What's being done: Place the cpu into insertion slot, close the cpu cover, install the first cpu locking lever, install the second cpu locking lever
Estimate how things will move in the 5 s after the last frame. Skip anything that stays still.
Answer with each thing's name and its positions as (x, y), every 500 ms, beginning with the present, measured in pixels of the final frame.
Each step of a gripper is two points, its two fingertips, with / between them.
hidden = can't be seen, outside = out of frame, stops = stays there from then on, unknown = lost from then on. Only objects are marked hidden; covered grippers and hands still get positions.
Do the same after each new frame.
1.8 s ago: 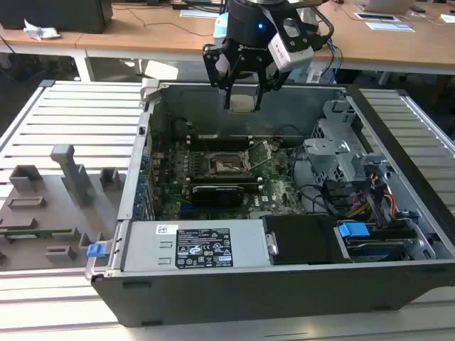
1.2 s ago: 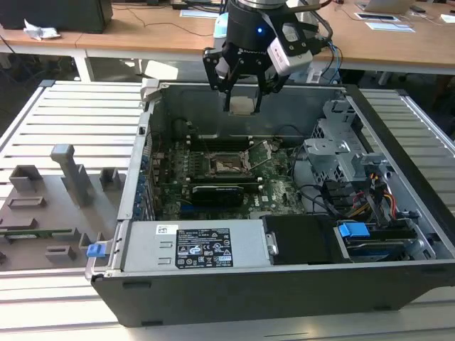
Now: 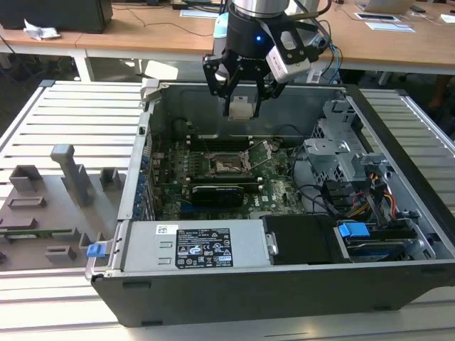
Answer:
square silver CPU: (241, 111) (240, 112) (240, 114) (240, 117) (240, 118) (240, 120) (239, 122) (239, 124) (239, 125) stops
gripper: (253, 115)/(228, 114) (253, 117)/(228, 116) (253, 118)/(228, 118) (252, 121)/(228, 120) (252, 123)/(228, 123) (252, 125)/(228, 124) (251, 126)/(227, 125) (251, 128)/(227, 127) (251, 129)/(227, 128) stops

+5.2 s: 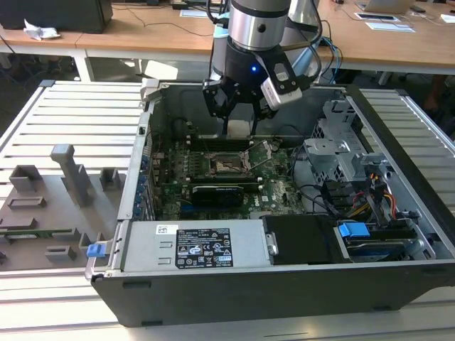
square silver CPU: (239, 129) (238, 130) (238, 133) (237, 136) (237, 138) (237, 139) (237, 141) (237, 142) (237, 144) stops
gripper: (250, 133)/(227, 133) (250, 135)/(227, 134) (250, 137)/(227, 136) (249, 140)/(226, 139) (249, 142)/(226, 141) (249, 143)/(226, 142) (248, 145)/(226, 144) (248, 146)/(226, 146) (248, 148)/(226, 148) stops

